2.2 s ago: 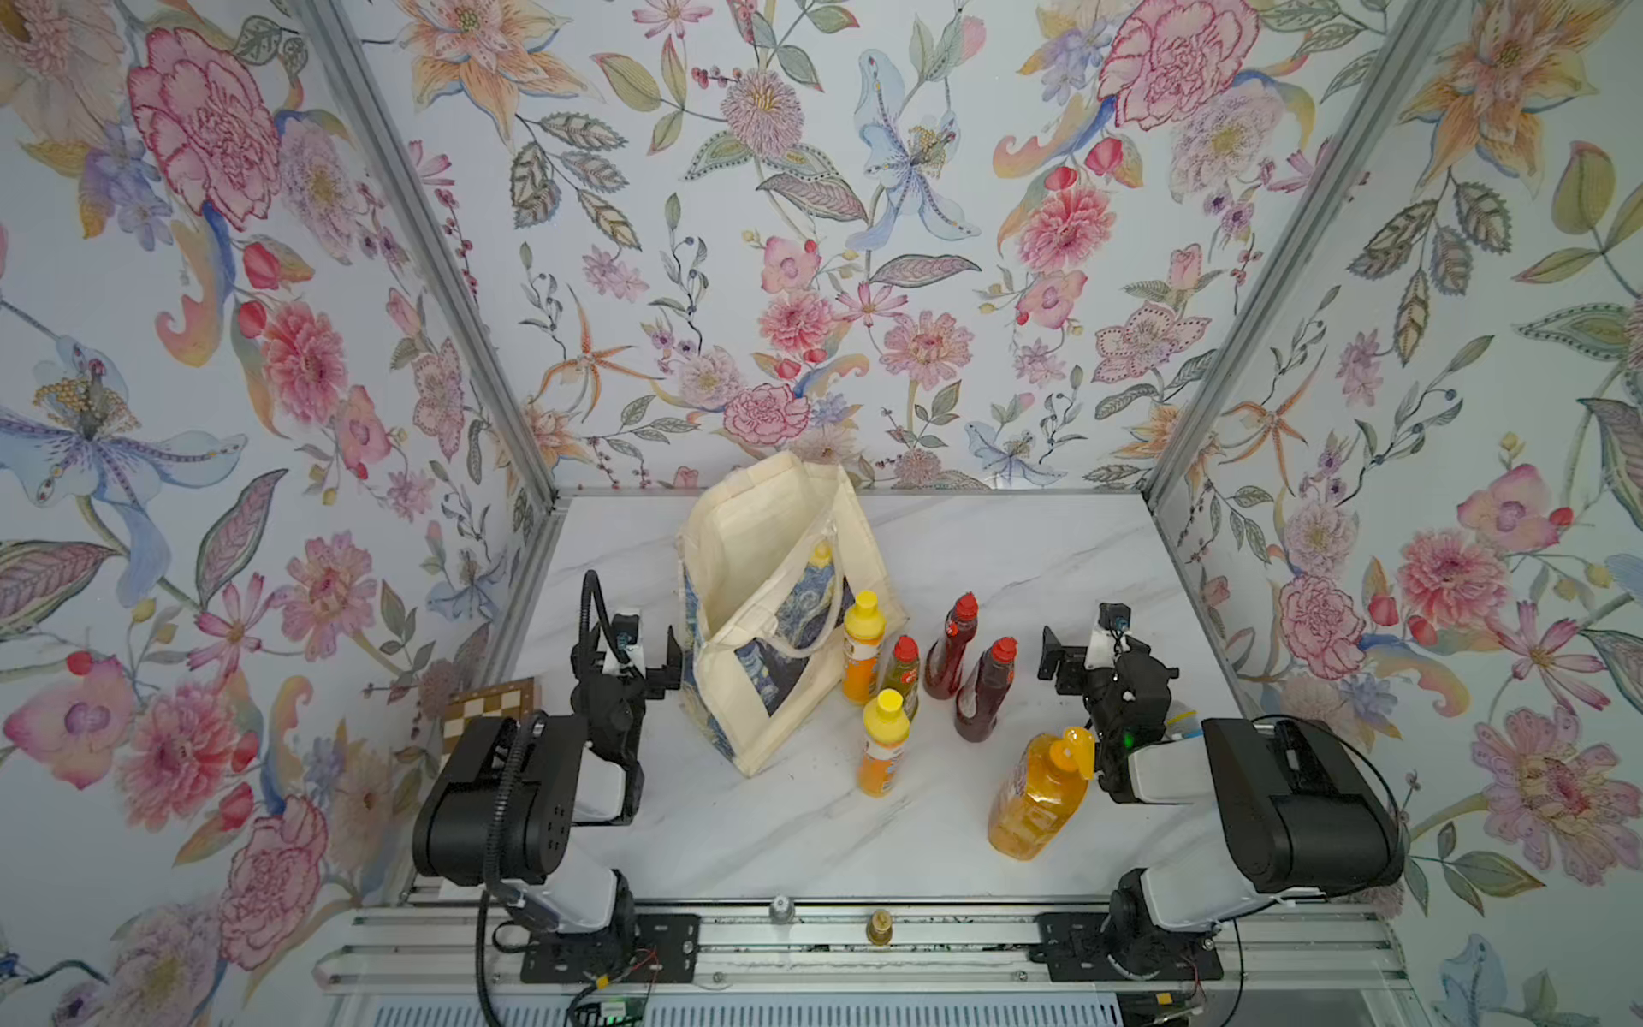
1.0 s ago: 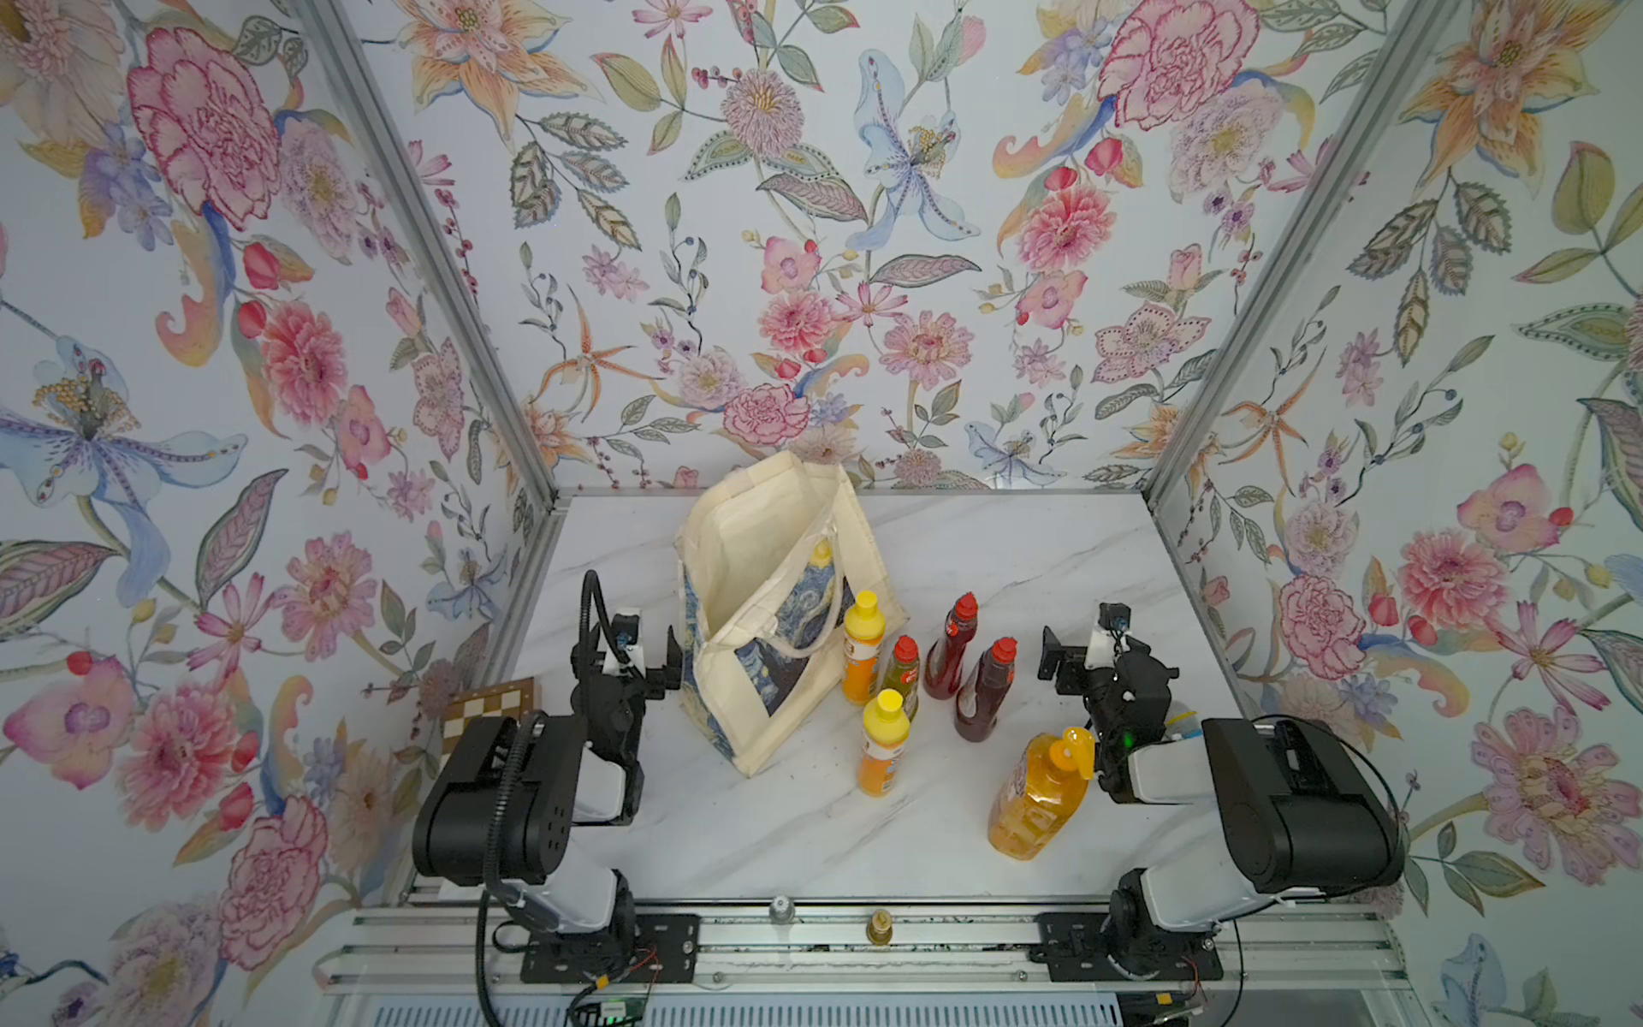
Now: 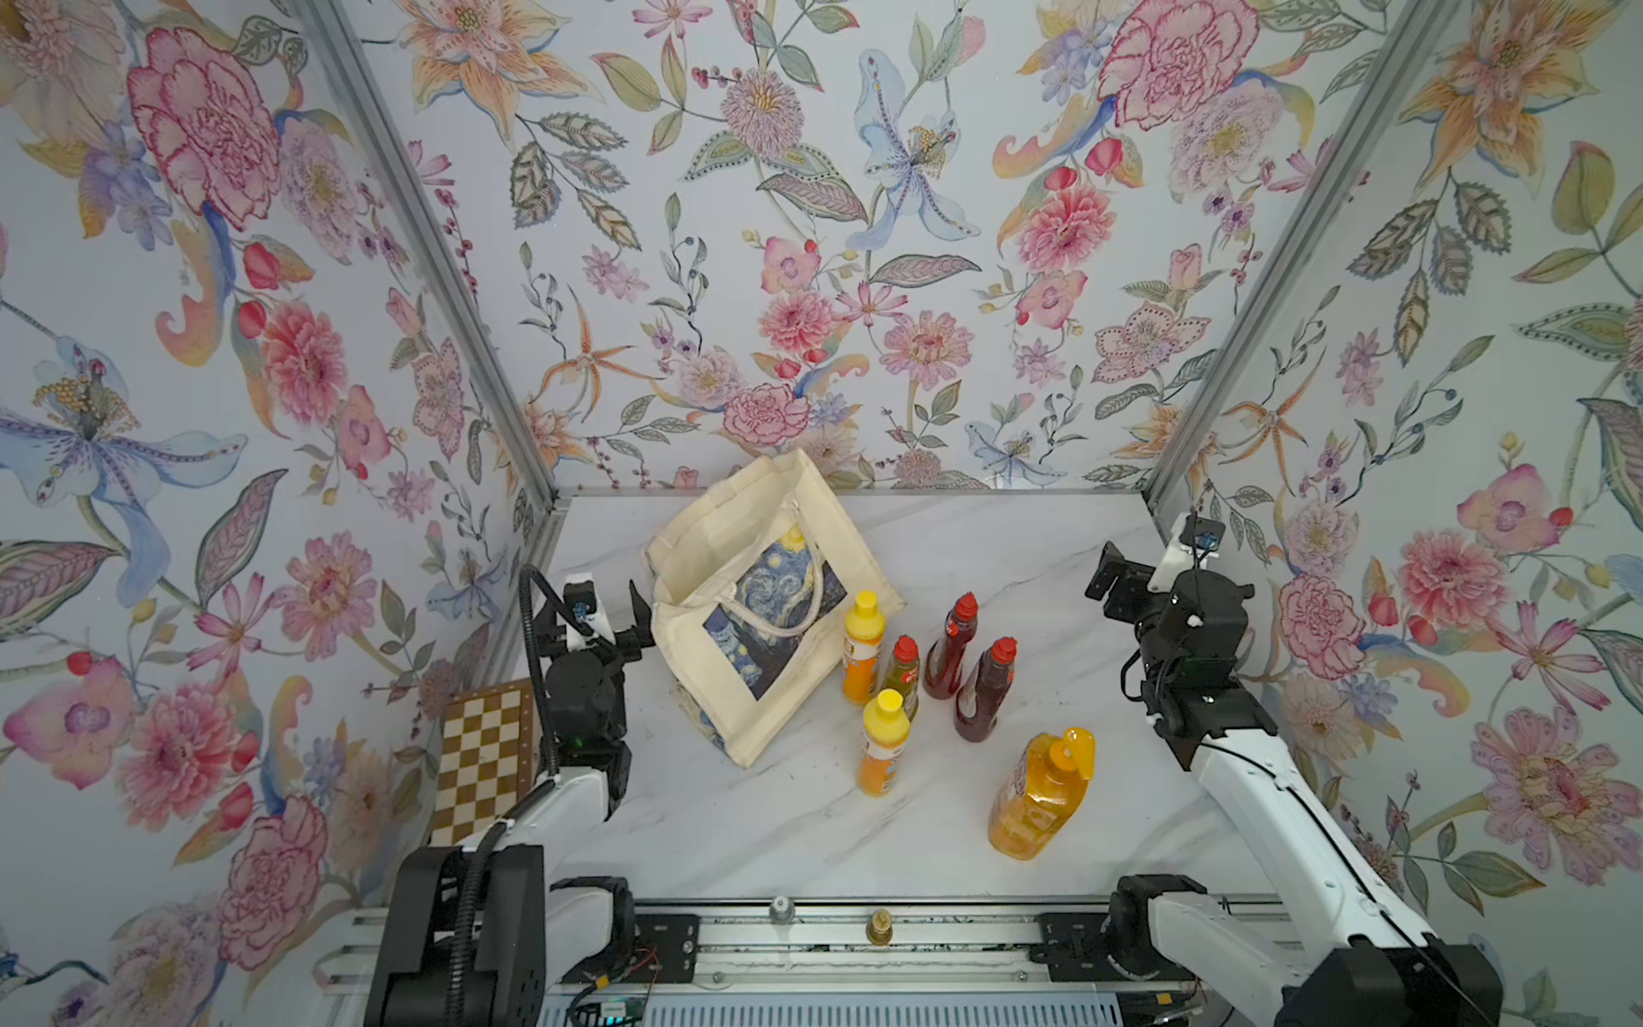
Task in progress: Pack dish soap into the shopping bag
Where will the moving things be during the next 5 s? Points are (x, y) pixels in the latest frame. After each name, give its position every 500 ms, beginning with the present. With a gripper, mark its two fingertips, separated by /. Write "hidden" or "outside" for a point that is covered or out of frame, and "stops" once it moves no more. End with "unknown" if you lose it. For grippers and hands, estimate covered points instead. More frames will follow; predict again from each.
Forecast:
robot's left gripper: (554, 593)/(629, 582) (551, 538)/(619, 515) (586, 540)/(652, 525) (632, 540)/(698, 533) (633, 545)/(700, 540) (633, 546)/(700, 542) (631, 546)/(699, 542) (631, 546)/(699, 542) (634, 546)/(702, 543) (635, 546)/(703, 543) (613, 539)/(683, 527)
robot's right gripper: (1107, 546)/(1181, 565) (1063, 540)/(1145, 554) (1019, 520)/(1104, 531) (803, 498)/(877, 490) (744, 520)/(799, 512) (751, 526)/(786, 521) (763, 523)/(810, 513) (749, 522)/(804, 512) (743, 552)/(785, 548) (750, 559)/(760, 558) (751, 561)/(753, 561)

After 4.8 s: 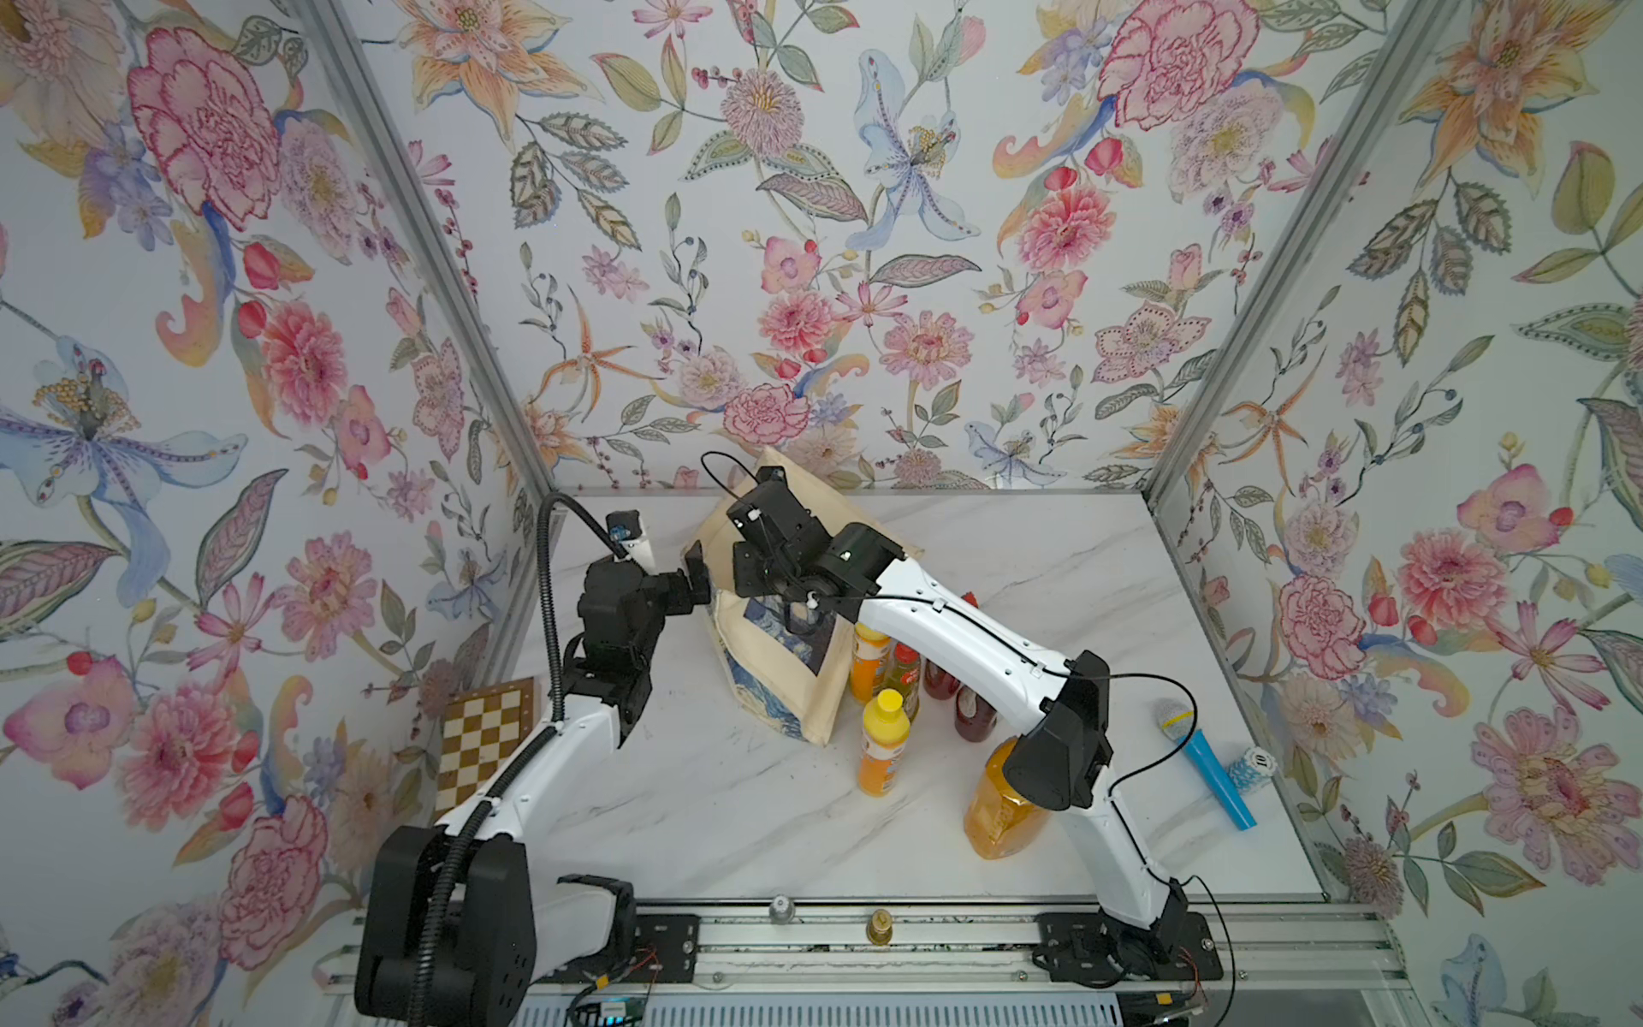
cream canvas shopping bag with blue print: (788, 596) (788, 596) (788, 596) (786, 596) (786, 596) (746, 587) (714, 585) (732, 606) (770, 606) (755, 606) (742, 603)
robot's left gripper: (630, 549)/(698, 544) (601, 536)/(668, 517) (636, 548)/(693, 530) (650, 560)/(698, 541) (679, 572)/(701, 561) (659, 524)/(661, 524) (637, 513)/(640, 513) (685, 555)/(688, 556) (701, 551)/(704, 552) (669, 526)/(672, 526) (649, 506)/(653, 507)
robot's right gripper: (752, 560)/(755, 559) (747, 562)/(750, 562) (746, 562)/(748, 562) (742, 561)/(745, 561) (739, 560)/(741, 560) (731, 564)/(734, 564) (764, 598)/(777, 594) (782, 567)/(812, 559) (741, 606)/(764, 598) (764, 646)/(791, 638) (786, 667)/(817, 655)

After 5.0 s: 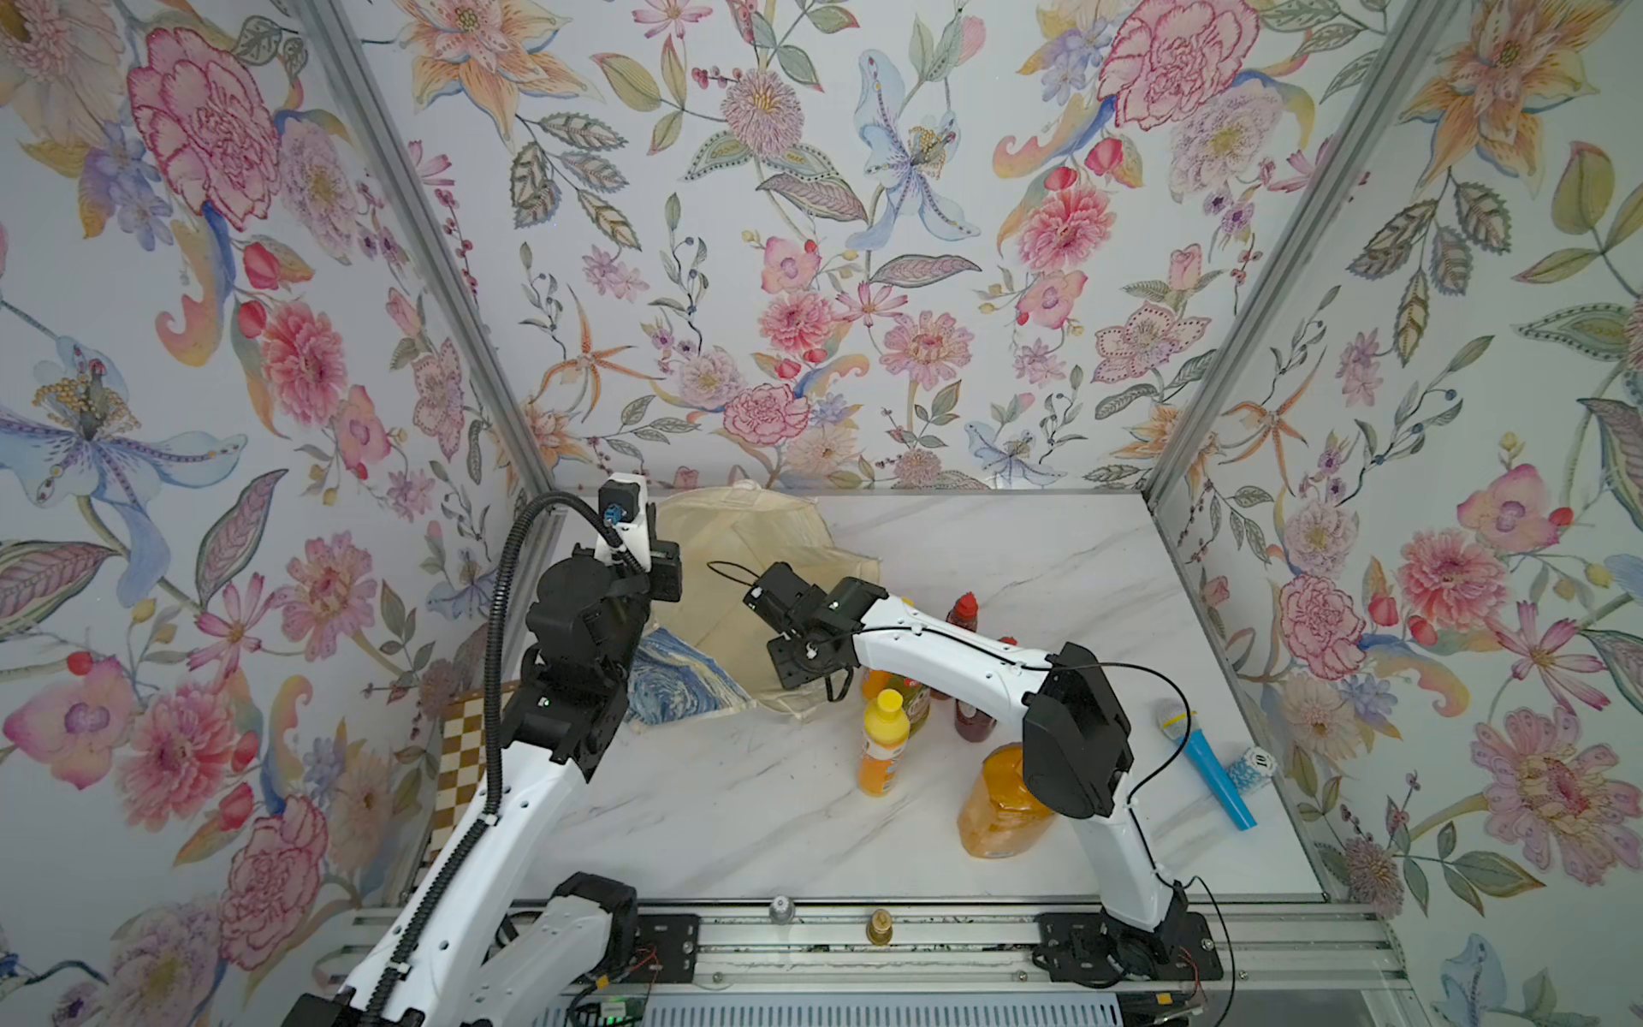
robot's left gripper: (649, 506)/(653, 506) (656, 513)/(659, 513) (638, 515)/(641, 514) (636, 515)/(639, 515) (637, 517)/(640, 516) (637, 532)/(640, 532) (651, 551)/(654, 550) stops
robot's right gripper: (786, 667)/(817, 655) (752, 604)/(791, 588) (813, 520)/(860, 508) (812, 534)/(855, 526) (823, 552)/(826, 551) (852, 534)/(854, 534) (845, 547)/(863, 544) (843, 543)/(886, 533) (943, 617)/(1015, 597) (1023, 695)/(1104, 697) (1017, 726)/(1096, 723)

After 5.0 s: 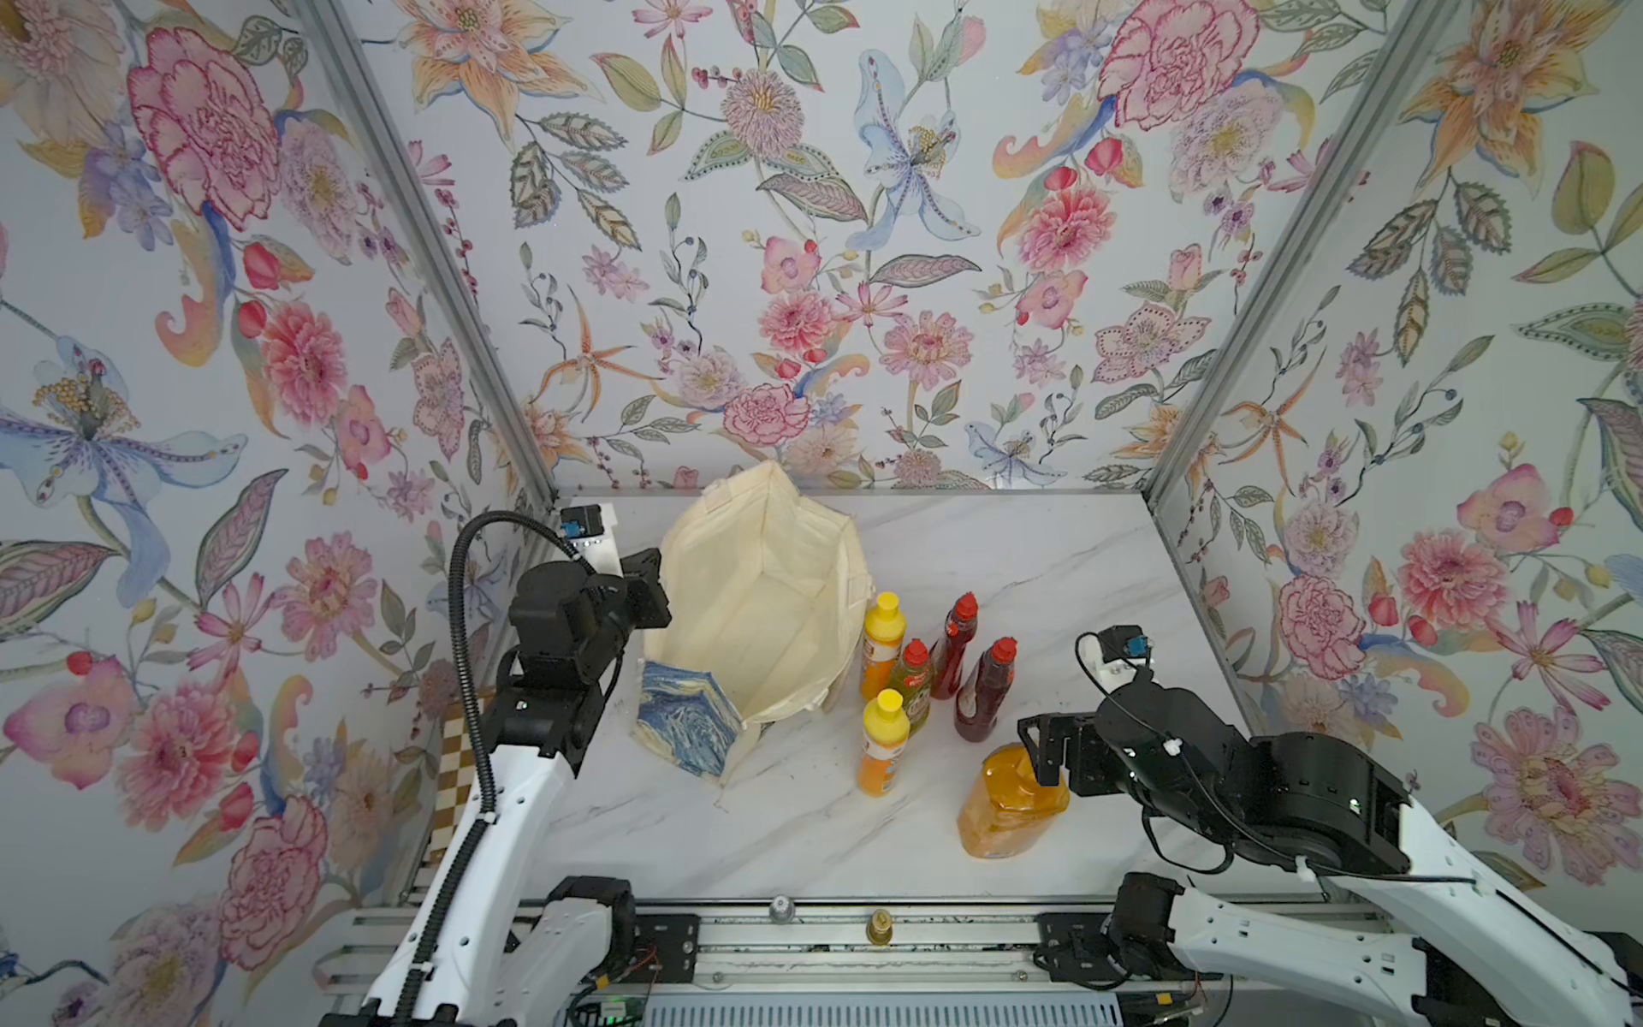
large orange dish soap bottle: (1011, 798) (1011, 798) (1011, 798) (1011, 798) (1011, 796) (1010, 788) (1008, 780) (999, 778) (1001, 778) (997, 736) (992, 694)
robot's right gripper: (1018, 726)/(1095, 722) (1034, 753)/(1083, 738) (1007, 759)/(1057, 740) (1050, 777)/(1095, 757) (1050, 796)/(1097, 776) (1023, 772)/(1066, 754) (1014, 750)/(1053, 738) (996, 736)/(1039, 722) (999, 734)/(1021, 726) (1001, 741)/(1024, 729) (993, 677)/(1016, 661)

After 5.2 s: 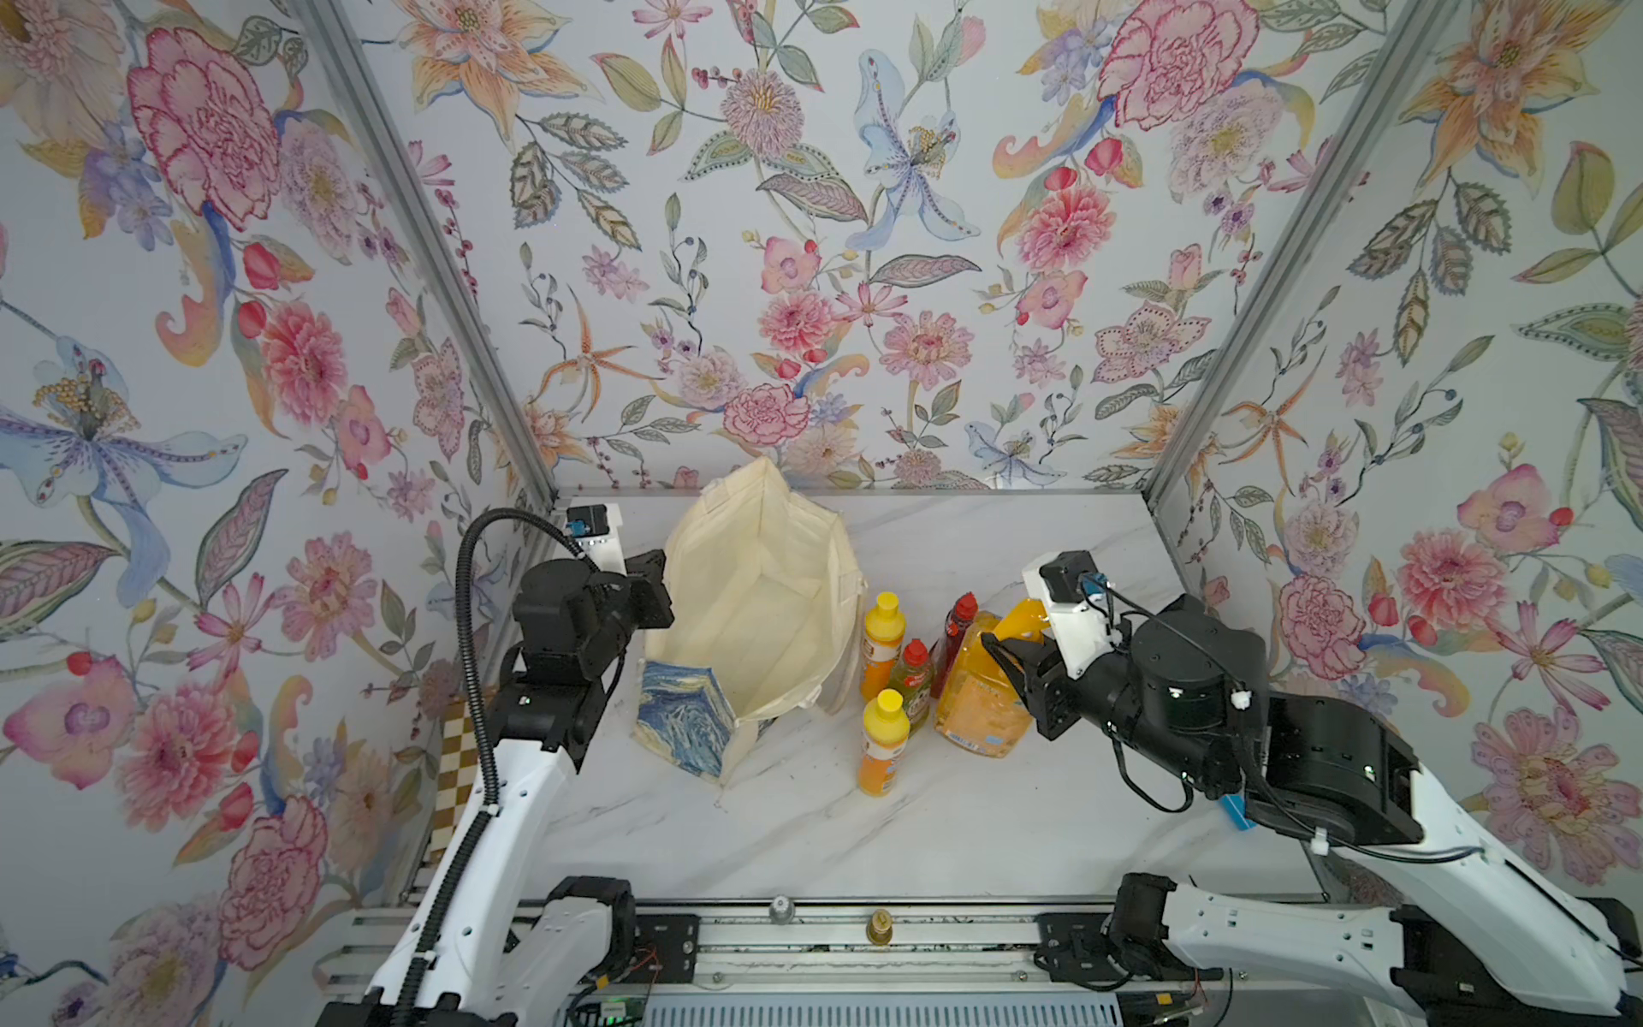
large orange dish soap bottle: (991, 680) (924, 550) (828, 510) (761, 527) (749, 551) (748, 559) (757, 562) (767, 566) stops
robot's left gripper: (659, 554)/(661, 554) (663, 554)/(665, 554) (666, 555)/(669, 554) (665, 554)/(668, 554) (665, 554)/(668, 554) (665, 555)/(668, 554) (666, 559)/(669, 559) (657, 565)/(659, 564) (646, 565)/(680, 563) (573, 605)/(638, 590) (612, 673)/(674, 645)
robot's right gripper: (985, 636)/(1010, 618) (924, 475)/(953, 460) (791, 420)/(817, 410) (744, 471)/(767, 461) (727, 497)/(748, 486) (722, 519)/(742, 507) (719, 531)/(738, 519) (736, 526)/(755, 514) (750, 533)/(770, 522) stops

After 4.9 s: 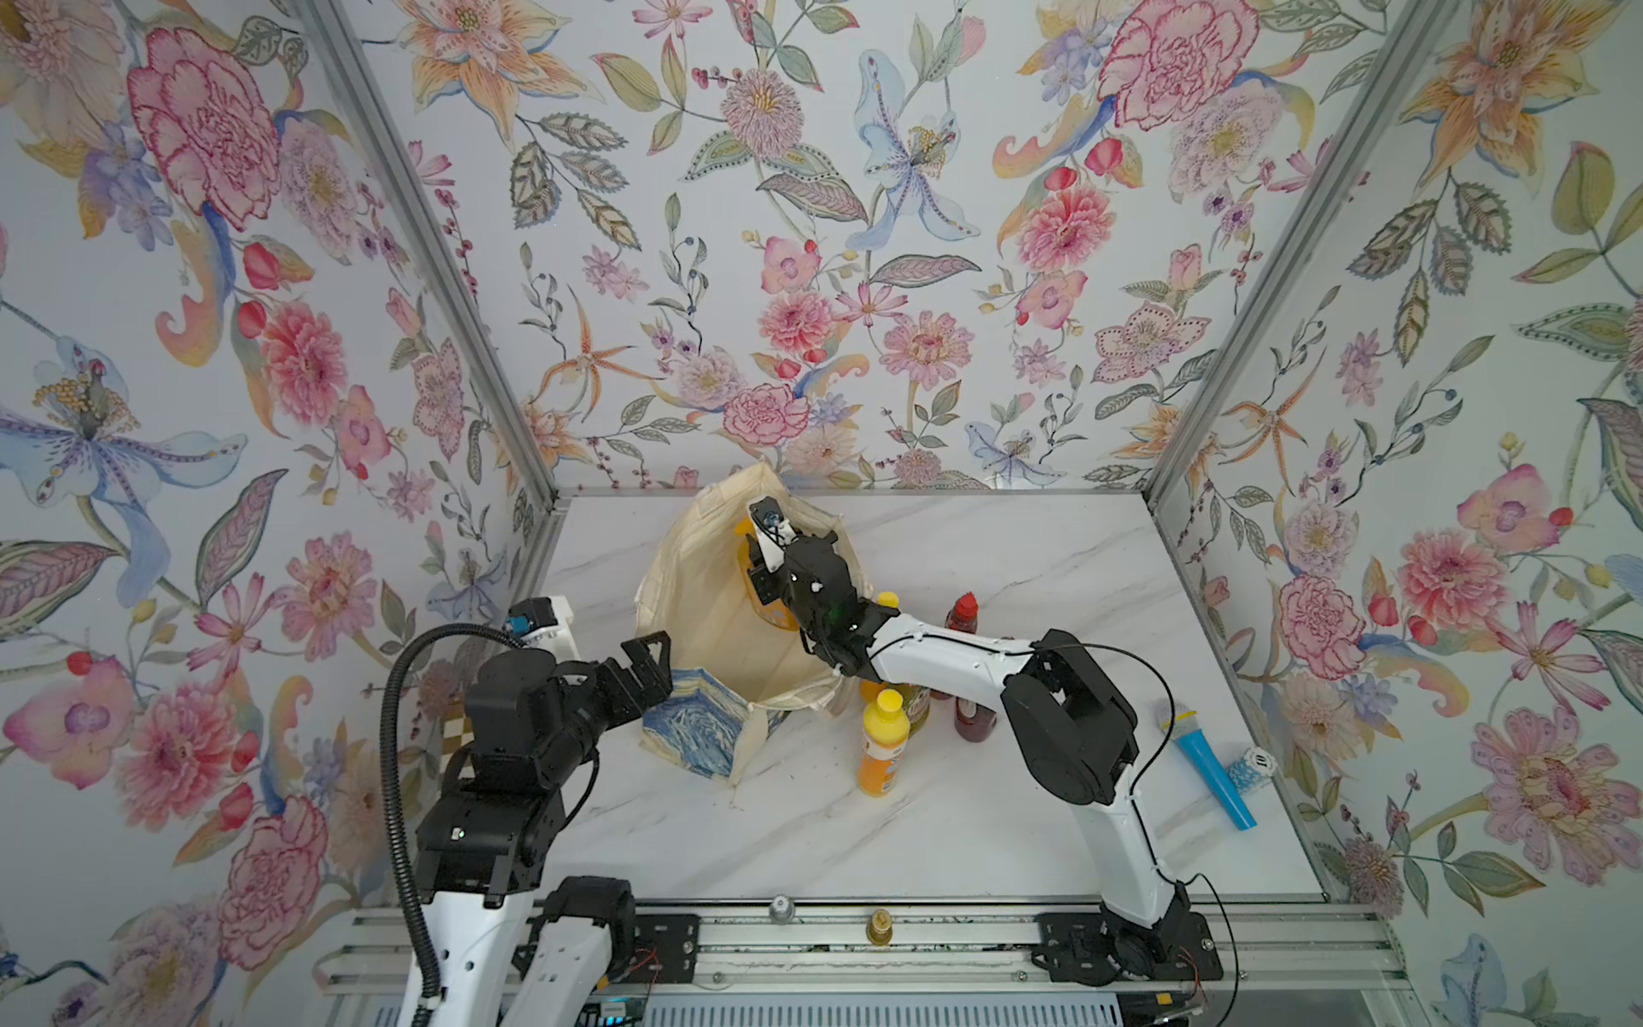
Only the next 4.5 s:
robot's left gripper: (601, 664)/(665, 637) (641, 669)/(676, 653) (652, 674)/(656, 673) (656, 682)/(660, 682) (661, 679)/(670, 678) (658, 677)/(679, 673) (616, 658)/(686, 647) (598, 614)/(671, 604) (601, 614)/(676, 610) (620, 630)/(691, 630)
robot's right gripper: (748, 535)/(769, 525) (748, 538)/(769, 528) (751, 534)/(771, 523) (760, 536)/(780, 527) (753, 511)/(790, 496) (740, 491)/(801, 468) (806, 489)/(883, 467) (881, 617)/(949, 589) (870, 704)/(926, 669) (852, 742)/(903, 709)

